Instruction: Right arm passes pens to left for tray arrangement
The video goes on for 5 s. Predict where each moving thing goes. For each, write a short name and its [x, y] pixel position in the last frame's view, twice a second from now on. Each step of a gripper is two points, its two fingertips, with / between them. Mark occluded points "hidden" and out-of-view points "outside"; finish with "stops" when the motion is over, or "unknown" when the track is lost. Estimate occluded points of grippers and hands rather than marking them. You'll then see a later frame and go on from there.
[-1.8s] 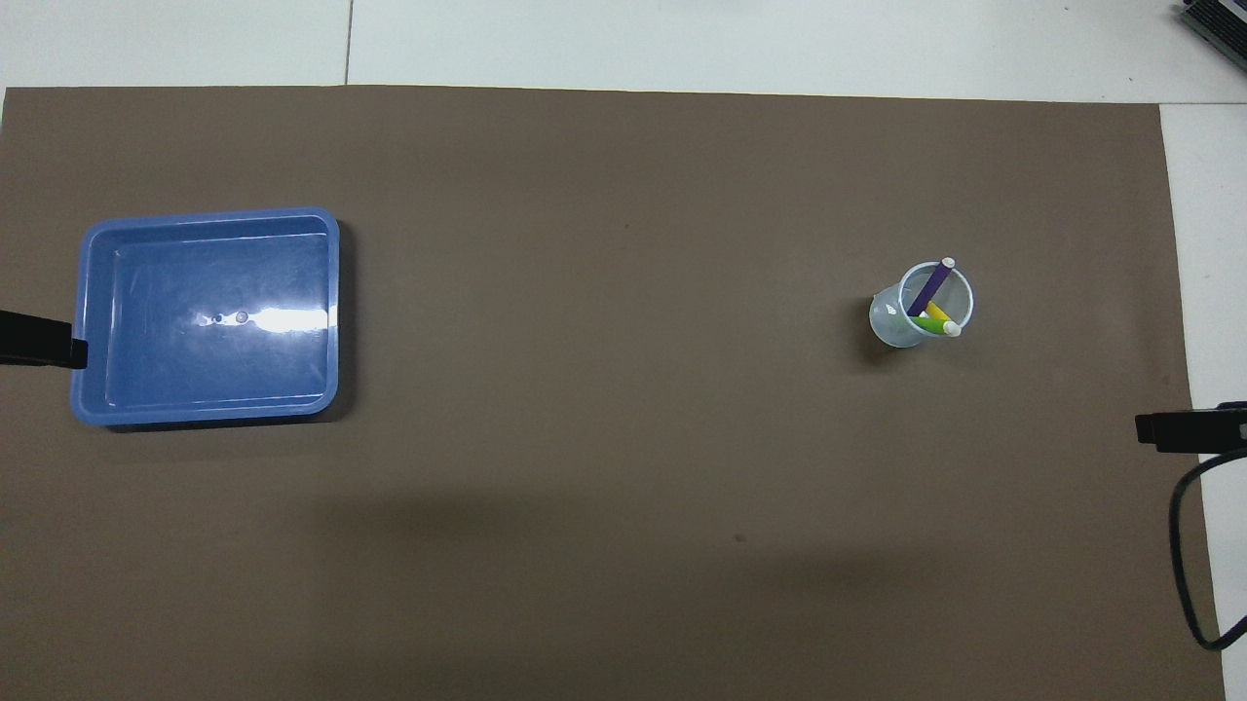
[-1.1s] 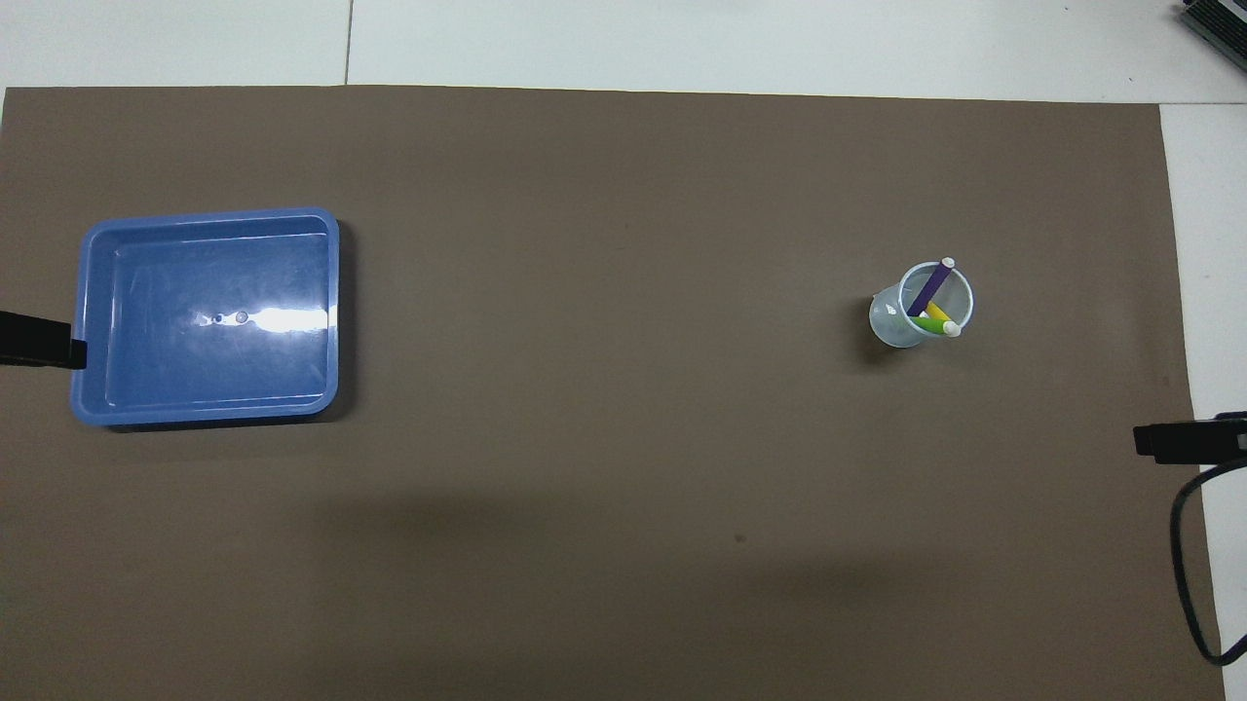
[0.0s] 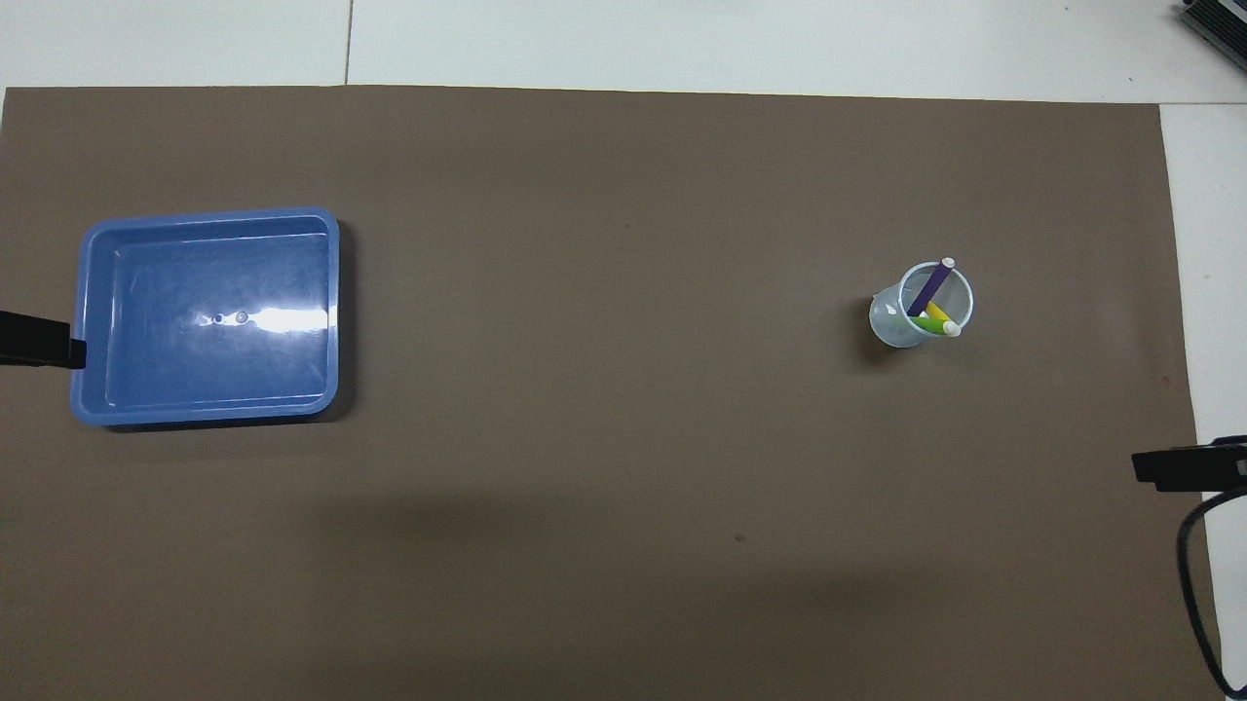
robot's left gripper: [70, 353]/outside [70, 353]/outside [70, 353]/outside [70, 353]/outside [69, 355]/outside [76, 359]/outside [103, 376]/outside [107, 371]/outside [142, 346]/[44, 400] [183, 330]/[99, 401] [205, 335]/[131, 414]
robot's right gripper: outside/[1146, 464] [1245, 447]/[1139, 465] outside/[1144, 466] [1238, 435]/[1136, 461] [1193, 415]/[1097, 446] [1150, 388]/[1060, 417] [1082, 345]/[1003, 376] [1028, 312]/[957, 344] [985, 311]/[934, 336] [963, 301]/[921, 330] [953, 295]/[918, 330]

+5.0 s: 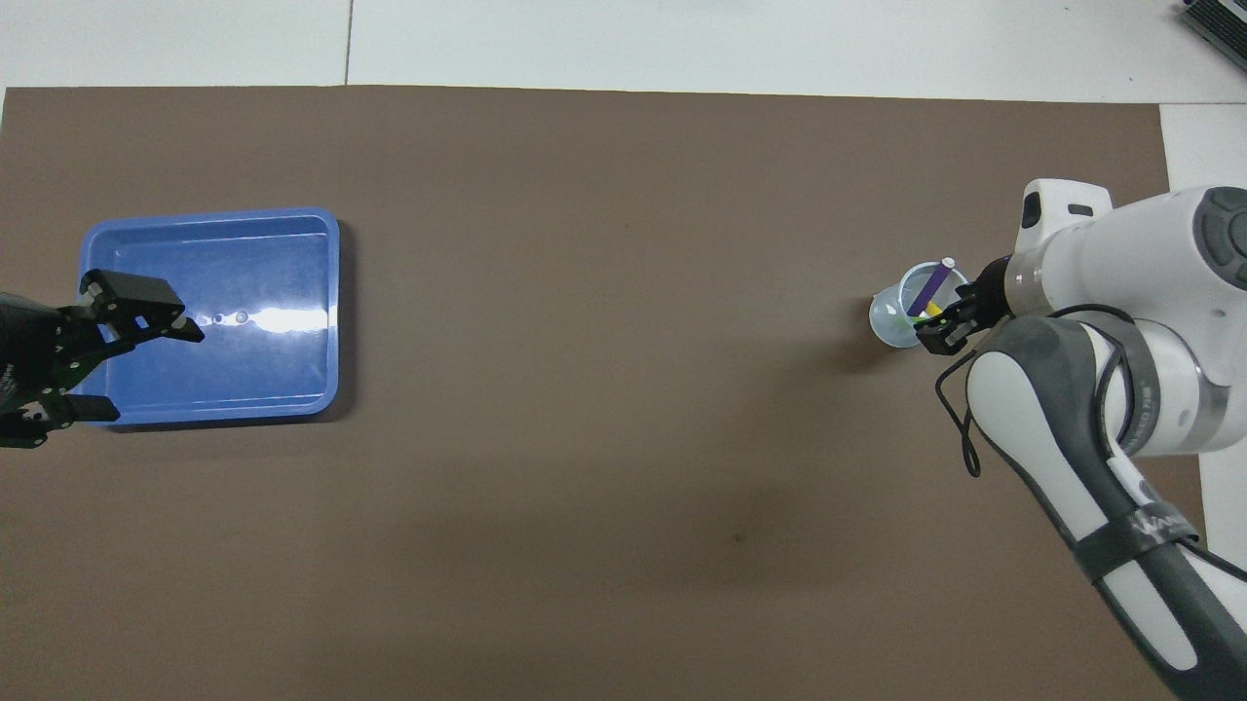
green pen: [928, 323] [928, 323] [928, 323] [928, 322] [926, 321] [926, 321] [953, 320] [983, 321] [928, 322] [717, 324] [565, 361]
robot's left gripper: [202, 333]/[127, 412] [234, 346]/[168, 431] [241, 350]/[176, 434] [249, 354]/[183, 437] [251, 355]/[185, 438] [251, 355]/[185, 438] [260, 354]/[194, 437] [309, 353]/[251, 443] [363, 324]/[332, 428] [490, 309]/[490, 416] [544, 310]/[550, 408]
robot's right gripper: [954, 294]/[919, 329] [947, 301]/[917, 336] [949, 304]/[924, 334] [946, 310]/[927, 333] [943, 314]/[930, 330] [941, 316]/[933, 326] [961, 304]/[952, 315] [1063, 312]/[1052, 324] [955, 321]/[941, 328] [743, 328]/[729, 325] [588, 370]/[573, 365]

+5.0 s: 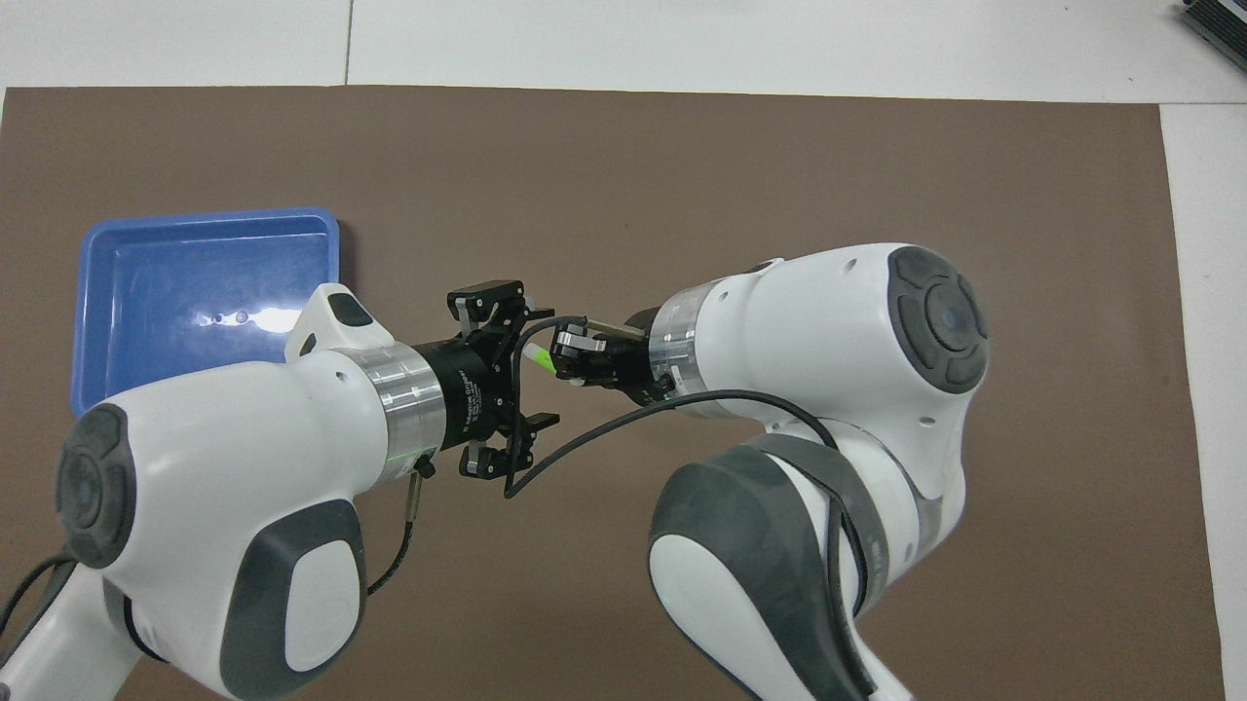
green pen: [555, 364] [557, 364] [557, 364] [556, 365] [553, 368] [548, 374] [550, 379] [553, 385] [477, 387] [334, 377] [184, 363]
robot's left gripper: [544, 310]/[550, 408] [502, 311]/[510, 400] [529, 325]/[533, 405] [550, 334]/[553, 399] [560, 347]/[562, 397] [561, 356]/[562, 382] [562, 362]/[563, 378] [563, 366]/[562, 383] [499, 375]/[495, 390] [348, 365]/[337, 377] [156, 354]/[143, 362]
robot's right gripper: [583, 373]/[567, 367] [583, 370]/[568, 365] [582, 373]/[567, 367] [583, 376]/[568, 370] [584, 377]/[569, 371] [584, 381]/[569, 375] [614, 389]/[549, 364] [746, 354]/[663, 335] [962, 308]/[884, 329] [980, 327]/[919, 350] [977, 330]/[929, 348]

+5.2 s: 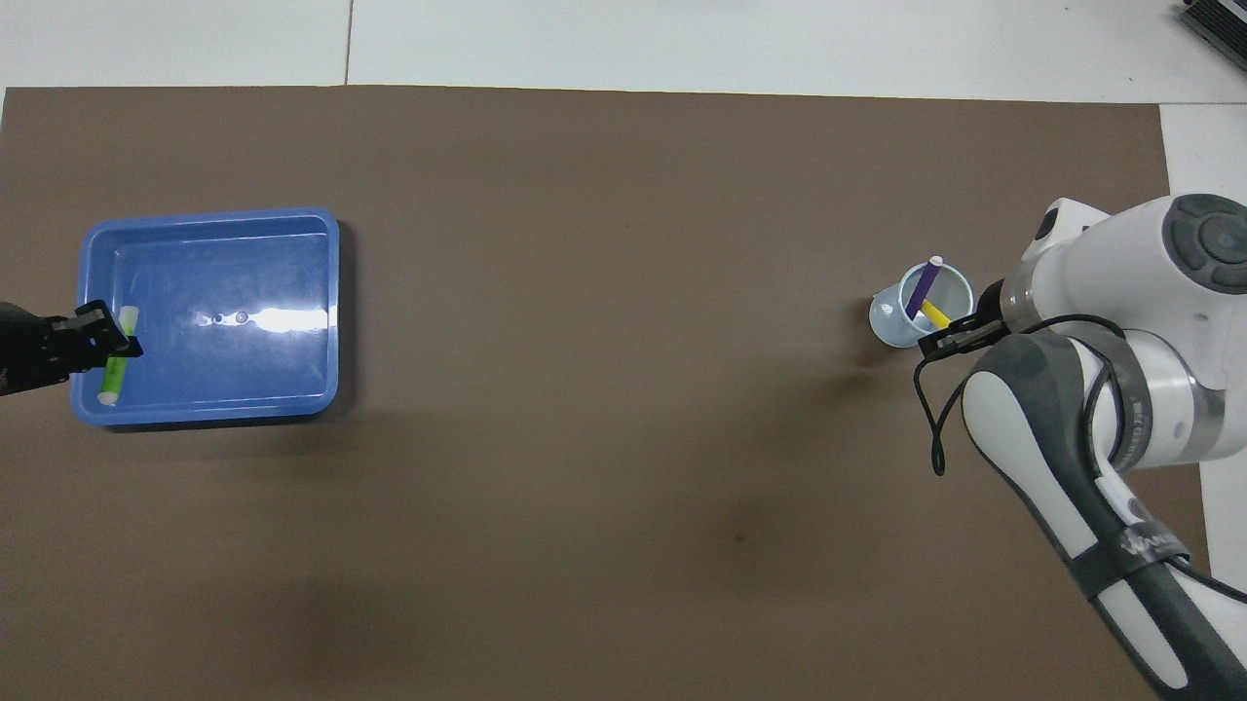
green pen: [119, 356] [105, 318] [86, 271] [97, 280] [121, 283] [125, 288] [129, 292] [130, 292] [131, 292] [131, 292] hidden
yellow pen: [931, 312] [931, 312] [931, 312] [931, 312] [931, 311] [931, 310] [932, 309] [938, 306] [958, 310] [968, 325] [887, 336]
robot's left gripper: [111, 334]/[97, 341] [107, 294]/[93, 298] [92, 264]/[78, 266] [118, 278]/[105, 280] [128, 278]/[114, 279] [137, 280]/[107, 283] [137, 269]/[67, 275] [119, 240]/[45, 254] [174, 239]/[102, 269] [306, 241]/[247, 297] [428, 252]/[390, 326]
robot's right gripper: [970, 326]/[927, 343] [966, 326]/[932, 339] [969, 326]/[940, 337] [968, 326]/[940, 337] [965, 324]/[938, 335] [962, 322]/[937, 332] [956, 325]/[942, 330] [962, 321]/[948, 326] [1000, 319]/[985, 325] [1024, 342]/[1009, 347] [926, 357]/[911, 356]

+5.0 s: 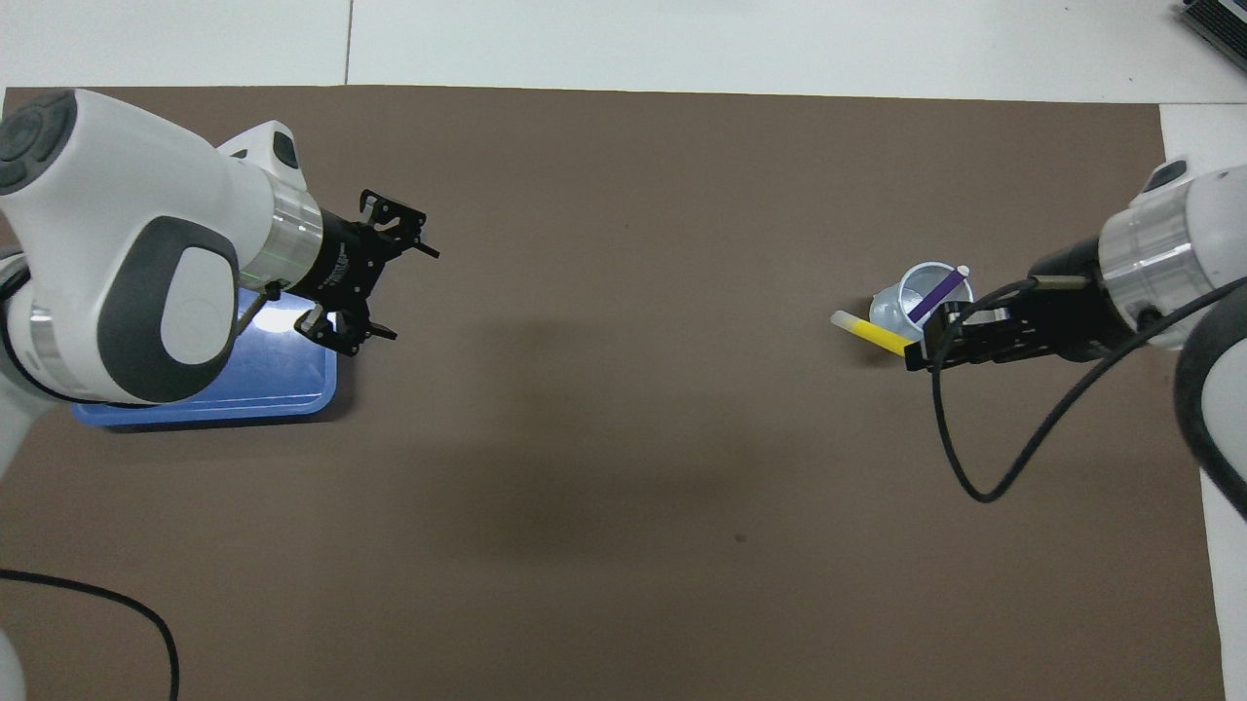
yellow pen: [881, 337] [742, 337] [699, 348] [696, 350] [694, 352] [689, 359] [686, 365] [688, 365] [637, 362] [525, 357] [239, 324]
robot's left gripper: [439, 254]/[401, 330] [571, 274]/[549, 359] [649, 273]/[642, 366] [698, 303]/[694, 393] [698, 315]/[696, 385] [699, 336]/[697, 378] [696, 350]/[696, 368] [697, 350]/[696, 367] [646, 357]/[641, 374] [484, 339]/[474, 352] [260, 313]/[245, 321]
robot's right gripper: [914, 359]/[898, 357] [756, 364]/[741, 358] [714, 373]/[699, 365] [715, 376]/[700, 368] [715, 376]/[700, 369] [715, 377]/[700, 369] [722, 379]/[695, 365] [818, 360]/[739, 326] [991, 301]/[909, 309] [1001, 265]/[942, 289] [973, 262]/[935, 278]

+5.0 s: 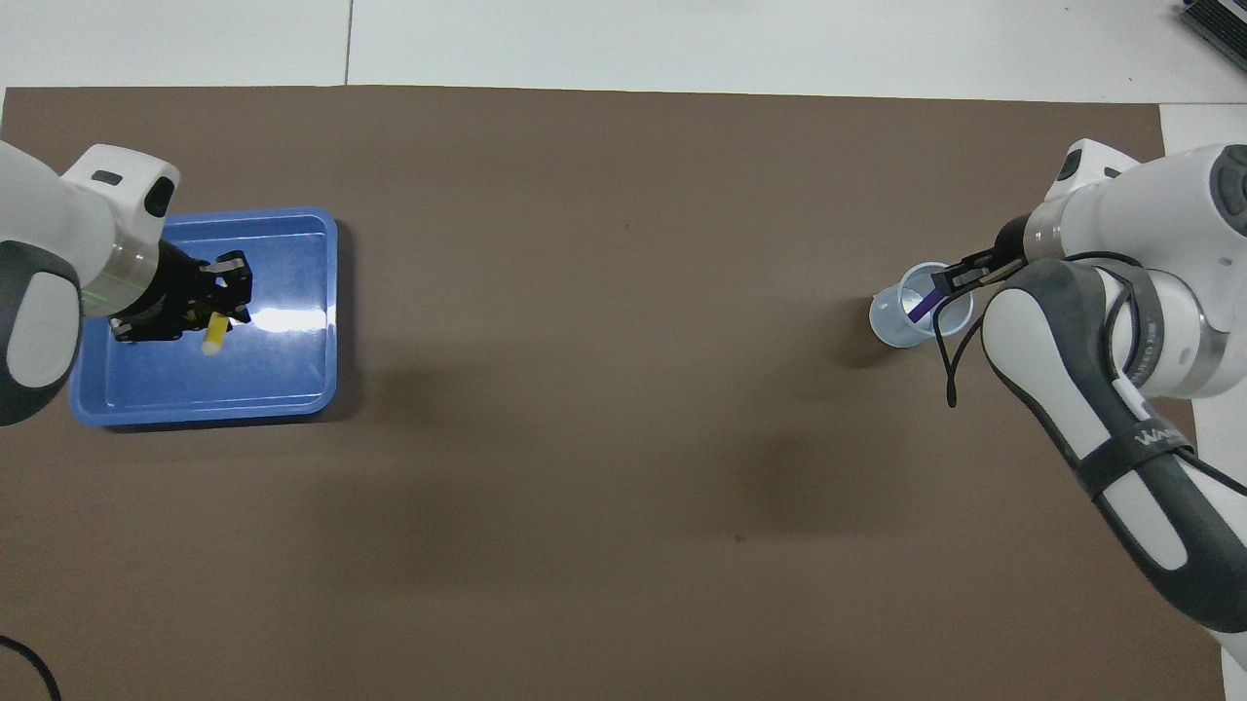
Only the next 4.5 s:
yellow pen: [218, 321] [104, 296] [147, 277] [173, 278] [183, 289] [196, 298] [199, 298] [201, 297] hidden hidden
purple pen: [935, 296] [935, 296] [935, 296] [935, 296] [935, 296] [935, 296] [937, 298] [955, 297] [971, 302] [979, 313]
robot's left gripper: [245, 312]/[230, 320] [129, 284]/[112, 288] [164, 271]/[149, 273] [193, 273]/[180, 275] [197, 286]/[183, 288] [217, 281]/[152, 290] [188, 270]/[114, 284] [206, 277]/[135, 310] [321, 278]/[266, 339] [436, 289]/[400, 366]
robot's right gripper: [973, 262]/[936, 278] [977, 263]/[948, 276] [975, 265]/[947, 277] [973, 267]/[945, 275] [971, 269]/[942, 273] [964, 267]/[947, 269] [963, 265]/[948, 267] [980, 261]/[964, 263] [1041, 270]/[1024, 273] [1030, 276]/[1012, 276]

